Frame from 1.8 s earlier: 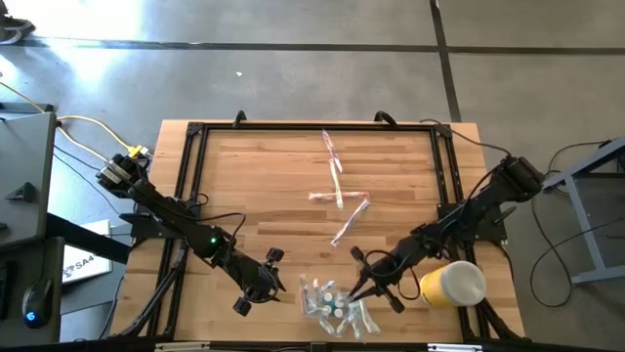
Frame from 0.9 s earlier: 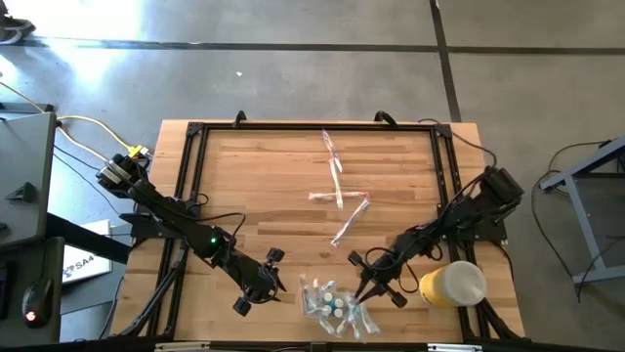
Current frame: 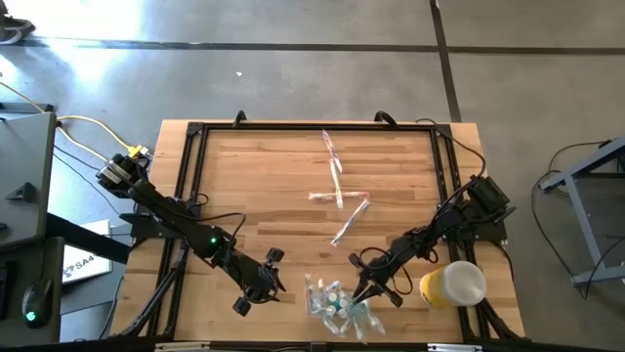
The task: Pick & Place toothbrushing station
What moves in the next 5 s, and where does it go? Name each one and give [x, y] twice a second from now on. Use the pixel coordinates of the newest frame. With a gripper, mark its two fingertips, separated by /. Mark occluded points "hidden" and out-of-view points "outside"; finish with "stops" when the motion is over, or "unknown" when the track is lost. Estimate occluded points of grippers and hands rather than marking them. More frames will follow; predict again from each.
robot's left gripper: [285, 293]/[280, 301] [288, 294]/[283, 303] [288, 295]/[283, 303] [288, 295]/[283, 303] [288, 295]/[283, 303] [288, 295]/[283, 303] [289, 295]/[283, 303] [288, 295]/[283, 303] [290, 294]/[285, 302] [290, 294]/[285, 302] [300, 258]/[296, 267]
robot's right gripper: [354, 304]/[353, 303] [353, 303]/[353, 302] [353, 303]/[351, 300] [351, 301]/[349, 298] [350, 299]/[348, 296] [350, 300]/[348, 297] [354, 306]/[352, 303] [352, 303]/[349, 299] [359, 312]/[349, 299] [362, 305]/[354, 294] [365, 272]/[361, 259]

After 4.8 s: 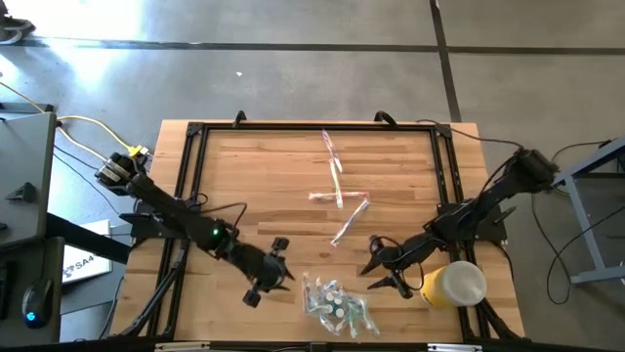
robot's left gripper: [295, 281]/[290, 290] [308, 226]/[305, 235] [320, 180]/[318, 187] [319, 186]/[318, 193] [306, 192]/[305, 199] [299, 195]/[298, 201] [290, 206]/[289, 211] [296, 204]/[295, 210] [315, 194]/[314, 201] [318, 200]/[317, 207] [318, 204]/[317, 208]
robot's right gripper: [366, 289]/[360, 278] [365, 243]/[365, 230] [378, 204]/[383, 193] [377, 194]/[383, 183] [359, 167]/[364, 157] [337, 159]/[343, 151] [335, 154]/[342, 148] [335, 161]/[341, 153] [331, 181]/[336, 171] [328, 206]/[333, 196] [329, 224]/[335, 214]

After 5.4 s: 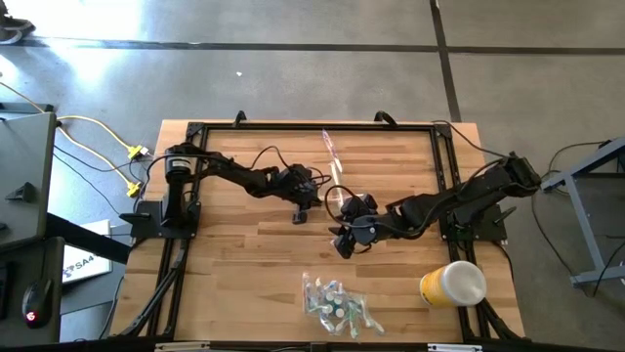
pink wrapped toothbrush: [339, 196] [339, 196] [339, 196] [339, 196] [339, 196] [328, 198] [304, 199] [297, 222] [300, 228] [310, 224] [310, 223]
light green toothbrush: [336, 184] [332, 187] [331, 187] [331, 187] [331, 187] [326, 185] [307, 189] stops
robot's left gripper: [318, 208]/[317, 210] [311, 207]/[310, 215] [313, 196]/[313, 203] [320, 195]/[319, 203] [319, 197]/[319, 205] [306, 203]/[306, 203] [286, 202]/[286, 202] [287, 228]/[286, 228] [296, 219]/[295, 219] [305, 222]/[305, 222] [308, 219]/[308, 219]
robot's right gripper: [330, 228]/[336, 219] [330, 228]/[336, 218] [330, 227]/[336, 217] [330, 227]/[336, 217] [330, 228]/[336, 219] [330, 232]/[337, 223] [331, 245]/[337, 235] [326, 241]/[331, 230] [312, 235]/[316, 222] [311, 228]/[315, 215] [313, 230]/[314, 225]

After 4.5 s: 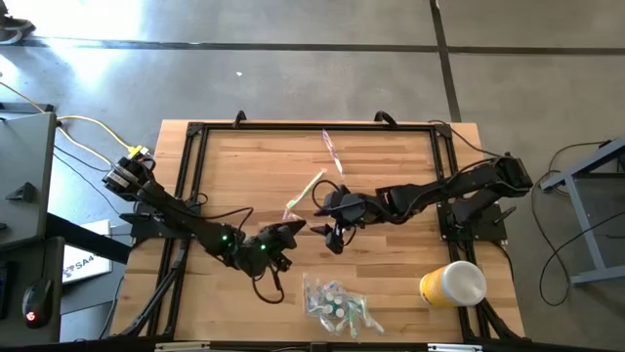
pink wrapped toothbrush: [310, 224] [310, 223] [311, 221] [312, 223] [314, 225] [327, 225] [352, 253] [367, 294] [377, 294] [372, 311] [371, 318]
robot's left gripper: [305, 222]/[305, 222] [308, 219]/[308, 219] [308, 219]/[308, 219] [308, 221]/[308, 221] [312, 227]/[311, 227] [308, 226]/[305, 226] [296, 222]/[294, 233] [297, 232]/[290, 245] [296, 241]/[288, 253] stops
robot's right gripper: [311, 228]/[315, 215] [313, 230]/[314, 225] [311, 231]/[312, 227] [313, 230]/[314, 228] [314, 231]/[314, 230] [321, 229]/[321, 229] [344, 248]/[344, 248] [362, 289]/[362, 288] [369, 299]/[368, 299] [366, 319]/[366, 318] [365, 321]/[364, 320]

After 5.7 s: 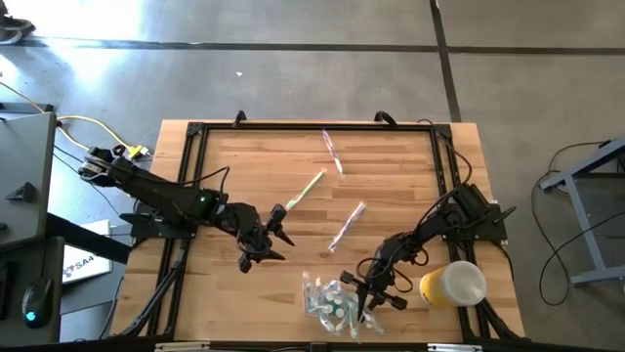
robot's left gripper: [294, 246]/[286, 258] [294, 246]/[286, 258] [295, 245]/[286, 258] [295, 245]/[286, 258] [295, 245]/[286, 258] [295, 245]/[286, 258] [295, 246]/[286, 258] [292, 251]/[284, 264] [301, 236]/[294, 249] [331, 207]/[328, 220] [350, 210]/[349, 222]
robot's right gripper: [361, 322]/[361, 322] [362, 322]/[361, 322] [360, 317]/[360, 317] [360, 318]/[359, 317] [358, 317]/[355, 316] [364, 318]/[356, 315] [366, 310]/[358, 307] [374, 295]/[366, 292] [361, 255]/[356, 249] [365, 222]/[362, 214] [390, 251]/[385, 244]

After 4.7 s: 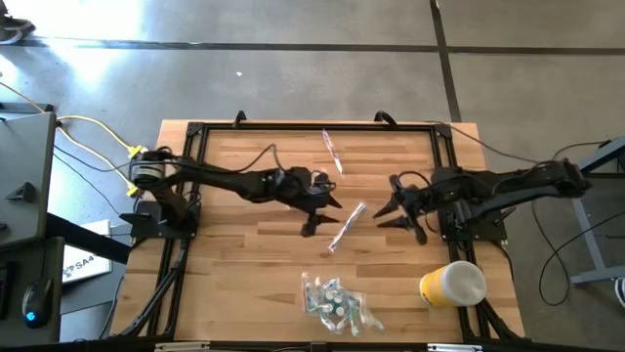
blue wrapped toothbrush: [348, 226] [348, 226] [348, 226] [348, 225] [349, 221] [347, 215] [330, 243] [315, 280] [316, 293] [303, 301] [281, 307]
robot's left gripper: [341, 209]/[338, 222] [354, 211]/[355, 223] [351, 207]/[355, 218] [352, 213]/[355, 224] [349, 218]/[350, 220] [355, 208]/[355, 208] [325, 229]/[326, 230] [318, 280]/[318, 280] [317, 287]/[318, 288] [350, 319]/[350, 319] [293, 296]/[294, 297]
robot's right gripper: [374, 225]/[371, 218] [397, 262]/[392, 255] [413, 282]/[407, 275] [424, 292]/[418, 285] [432, 298]/[425, 291] [438, 302]/[430, 296] [443, 305]/[435, 300] stops

